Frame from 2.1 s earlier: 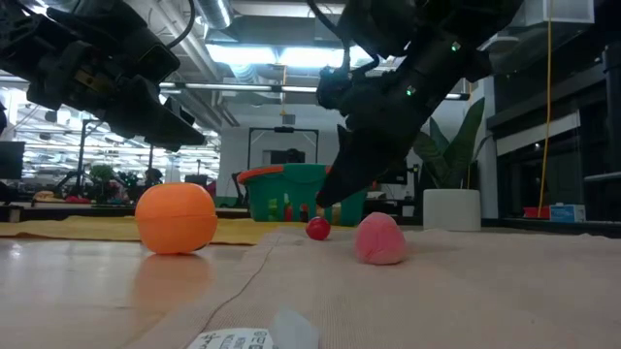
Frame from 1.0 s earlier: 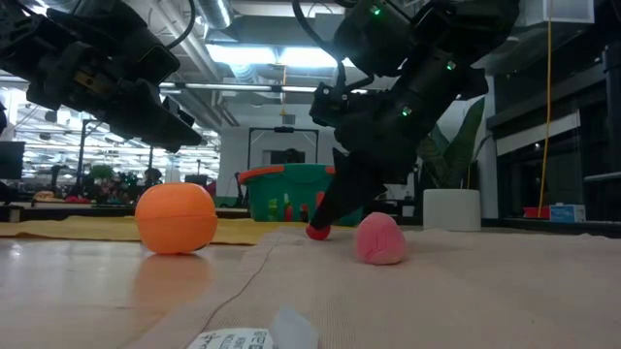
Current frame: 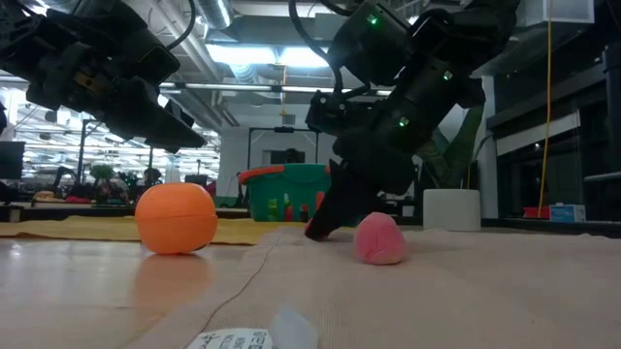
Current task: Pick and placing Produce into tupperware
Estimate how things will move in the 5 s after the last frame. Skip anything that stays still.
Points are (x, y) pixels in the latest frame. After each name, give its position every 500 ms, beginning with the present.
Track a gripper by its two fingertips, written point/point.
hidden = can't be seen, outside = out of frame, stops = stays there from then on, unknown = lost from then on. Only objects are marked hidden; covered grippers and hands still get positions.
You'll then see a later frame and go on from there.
small red round fruit: (318, 229) (318, 229) (317, 229) (314, 221) (307, 201) (299, 167) (304, 151) (312, 140) (324, 128) (343, 112) (349, 116)
robot's right gripper: (310, 236)/(314, 232) (310, 236)/(314, 233) (311, 236)/(314, 233) (311, 235)/(313, 232) (303, 204)/(306, 202) (292, 167)/(296, 168) (290, 165)/(295, 168) (297, 148)/(301, 151) (317, 116)/(320, 122) (334, 111)/(337, 118) (340, 118)/(346, 122)

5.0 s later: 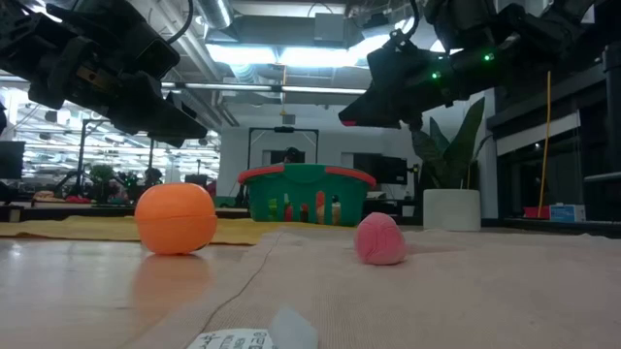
small red round fruit: (349, 116) (345, 117) (342, 128) (343, 116) (331, 154) hidden hidden hidden hidden hidden hidden
robot's left gripper: (205, 133)/(200, 131) (206, 134)/(198, 130) (206, 134)/(199, 130) (204, 133)/(200, 131) (202, 132)/(202, 132) (204, 133)/(200, 131) (205, 134)/(199, 130) (205, 138)/(196, 133) (199, 144)/(193, 141) (193, 139)/(190, 138) (186, 136)/(186, 136)
robot's right gripper: (340, 118)/(346, 122) (335, 119)/(342, 124) (334, 129)/(340, 134) (335, 115)/(340, 122) (322, 153)/(328, 160) (320, 171)/(326, 177) (317, 167)/(324, 173) (305, 127)/(312, 134) (311, 77)/(313, 88) (315, 112)/(317, 119) (321, 123)/(321, 130)

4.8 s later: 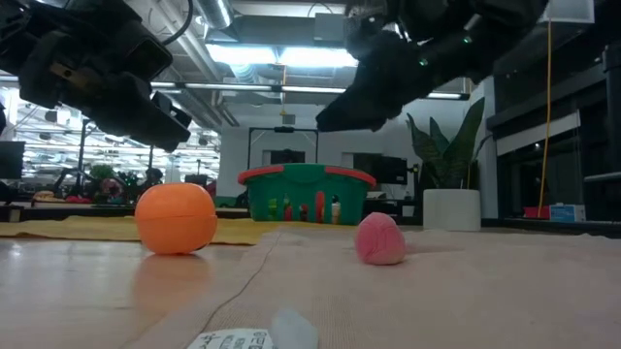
robot's left gripper: (187, 137)/(185, 136) (195, 135)/(189, 132) (204, 133)/(183, 120) (191, 98)/(171, 84) (199, 125)/(177, 114) (184, 146)/(152, 133) (193, 146)/(155, 130) (199, 164)/(169, 157) (186, 227)/(154, 240) (193, 226)/(165, 237) (202, 225)/(187, 233)
robot's right gripper: (318, 122)/(318, 129) (321, 124)/(321, 131) (322, 124)/(321, 130) (341, 144)/(338, 149) (361, 133)/(355, 139) (364, 127)/(357, 134) stops

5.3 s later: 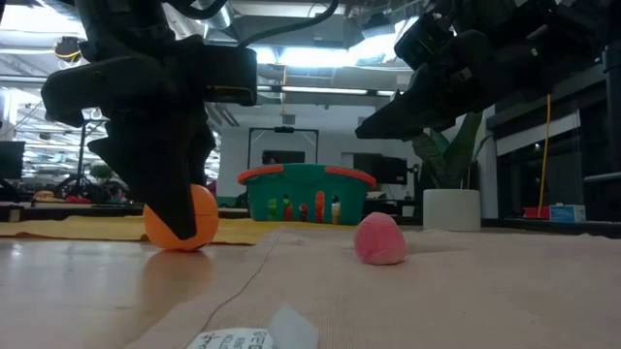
plastic toy orange: (180, 217) (180, 186) (180, 155) (187, 130) (205, 114) (223, 97) (234, 100) (244, 108) (266, 111) (274, 126) (282, 141)
robot's left gripper: (202, 225)/(188, 232) (202, 202)/(181, 208) (199, 183)/(180, 185) (207, 127)/(188, 109) (217, 112)/(202, 97) (236, 105)/(233, 90) (244, 104)/(247, 90) (249, 113)/(254, 103) (278, 118)/(284, 111) (299, 142)/(305, 137) (292, 144)/(296, 141)
robot's right gripper: (364, 127)/(356, 134) (364, 127)/(356, 134) (393, 116)/(382, 125) (393, 108)/(383, 118) (390, 91)/(380, 103) (390, 91)/(380, 103) (390, 95)/(380, 107) (390, 95)/(380, 107) (383, 107)/(377, 117) (382, 108)/(376, 116) (373, 117)/(371, 125)

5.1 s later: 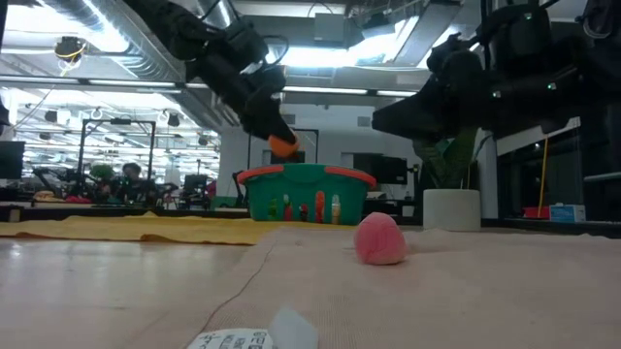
plastic toy orange: (283, 143) (280, 157) (277, 171) (276, 182) (275, 193) (275, 202) stops
robot's left gripper: (289, 145)/(293, 142) (285, 151)/(289, 147) (284, 172)/(287, 170) (279, 176)/(282, 174) (277, 177)/(281, 175) (281, 131)/(281, 124) (261, 100)/(253, 91) (233, 109)/(220, 100) (231, 106)/(219, 95) (230, 106)/(218, 93) (225, 96)/(207, 79)
robot's right gripper: (372, 118)/(371, 125) (369, 124)/(369, 131) (369, 125)/(369, 132) (369, 125)/(369, 132) (369, 125)/(369, 132) (369, 123)/(369, 129) (369, 126)/(370, 134) (370, 123)/(369, 131) (384, 125)/(377, 135) (427, 145)/(401, 157) (448, 128)/(411, 153)

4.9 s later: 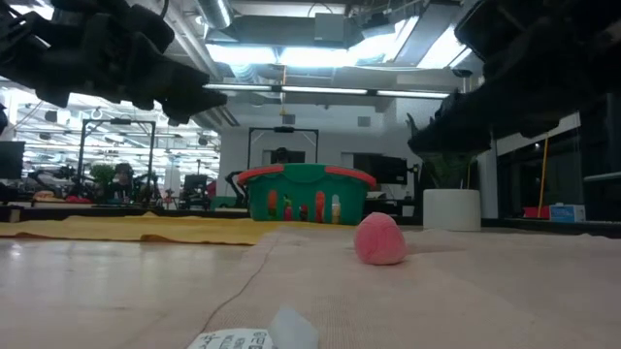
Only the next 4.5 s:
pink plush peach: (379, 239) (379, 239) (379, 239) (379, 239) (380, 239) (380, 239) (381, 239) (371, 219) (344, 127) (334, 67)
robot's right gripper: (447, 122)/(411, 148) (412, 201)/(383, 206) (394, 221)/(368, 223) (395, 223)/(368, 224) (382, 233)/(359, 232) (381, 236)/(359, 234) (375, 242)/(359, 240) (371, 238)/(361, 237) (334, 102)/(330, 114) (325, 56)/(325, 67)

